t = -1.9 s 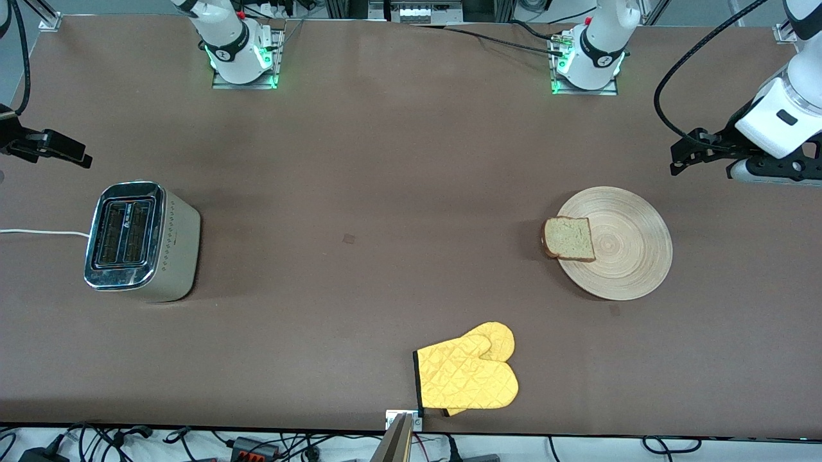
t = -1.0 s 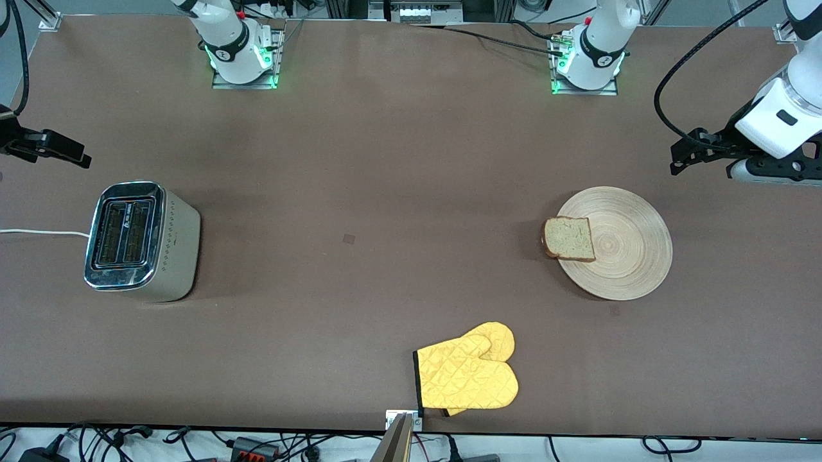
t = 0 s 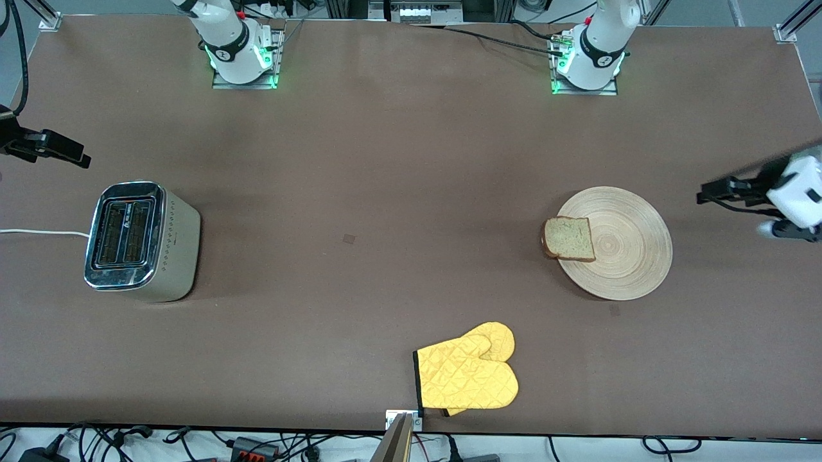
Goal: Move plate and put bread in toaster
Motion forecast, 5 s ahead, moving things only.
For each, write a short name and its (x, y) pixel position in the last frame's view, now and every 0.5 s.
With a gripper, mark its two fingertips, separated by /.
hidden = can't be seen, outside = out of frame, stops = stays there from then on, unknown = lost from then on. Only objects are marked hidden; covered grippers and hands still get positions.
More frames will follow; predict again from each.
round wooden plate: (614, 243) (614, 243) (614, 243) (614, 243) (613, 243) (549, 236) (477, 229) (405, 222) (371, 222) stops
slice of bread: (568, 239) (568, 239) (568, 239) (568, 239) (567, 243) (503, 234) (432, 222) (360, 212) (327, 218) stops
robot's left gripper: (700, 199)/(744, 202) (720, 219)/(741, 224) (685, 235)/(690, 240) (661, 242)/(663, 246) (655, 243)/(655, 244) (638, 237)/(638, 238) (549, 238)/(549, 240) (451, 232)/(451, 234) (412, 228)/(413, 229) (411, 229)/(416, 234) (448, 228)/(458, 244)

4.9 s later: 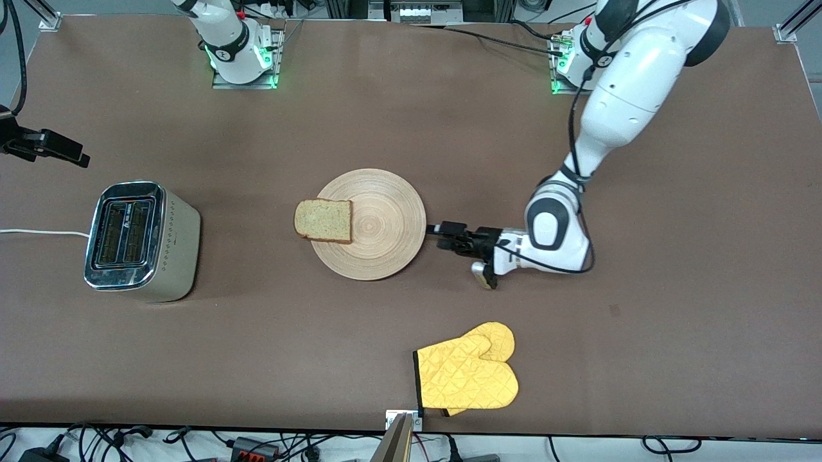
robot's left gripper: (429, 229)/(438, 242) (512, 226)/(521, 246) (576, 227)/(600, 249) (615, 211)/(656, 231) (665, 174)/(719, 178) (678, 169)/(730, 170) stops
robot's right gripper: (37, 157)/(85, 163) (37, 157)/(85, 163) (37, 157)/(85, 162) (68, 155)/(115, 157) (139, 176)/(179, 175) (204, 191)/(234, 193) (240, 191)/(265, 189) (262, 202)/(287, 199) (273, 212)/(294, 207) (281, 216)/(303, 211) (291, 219)/(309, 214)

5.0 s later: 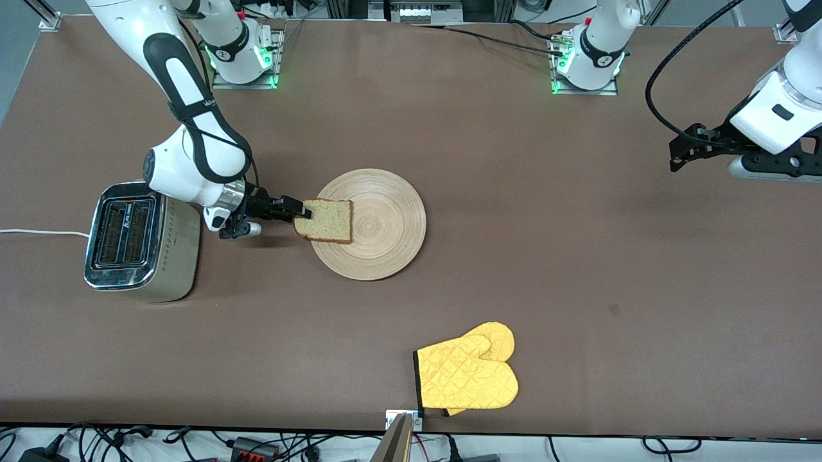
slice of bread: (324, 219) (324, 219) (324, 219) (323, 226) (312, 236) (257, 234) (204, 207) (140, 211) (112, 219) (115, 225) (119, 228)
robot's right gripper: (291, 219)/(309, 215) (294, 220)/(309, 216) (297, 219)/(309, 217) (303, 225)/(305, 224) (297, 233)/(300, 232) (237, 234)/(239, 234) (180, 205)/(183, 205) (114, 207)/(118, 206) (87, 221)/(92, 220) (93, 226)/(98, 225) (100, 230)/(105, 229)

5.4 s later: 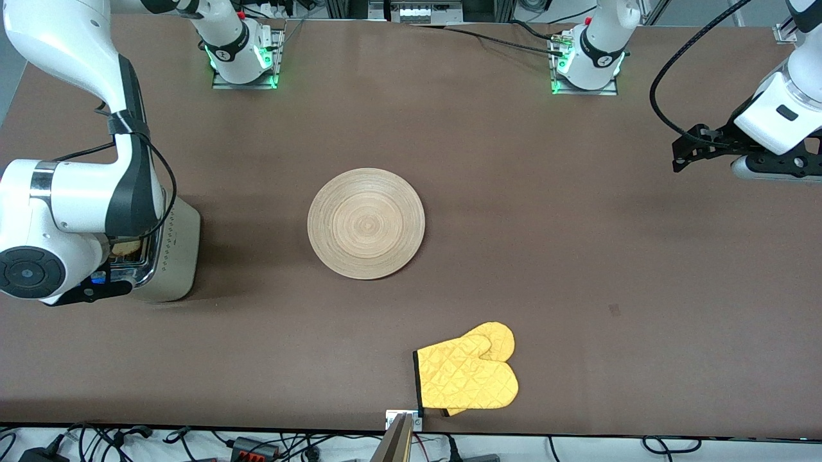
robot's right gripper: (105, 231)/(110, 231) (106, 236)/(111, 236) (101, 241)/(106, 240) (95, 244)/(100, 244) (89, 245)/(111, 244) (75, 244)/(127, 242) (73, 223)/(126, 221) (51, 201)/(105, 201) (44, 198)/(97, 199) (36, 194)/(89, 199) (42, 142)/(90, 148)

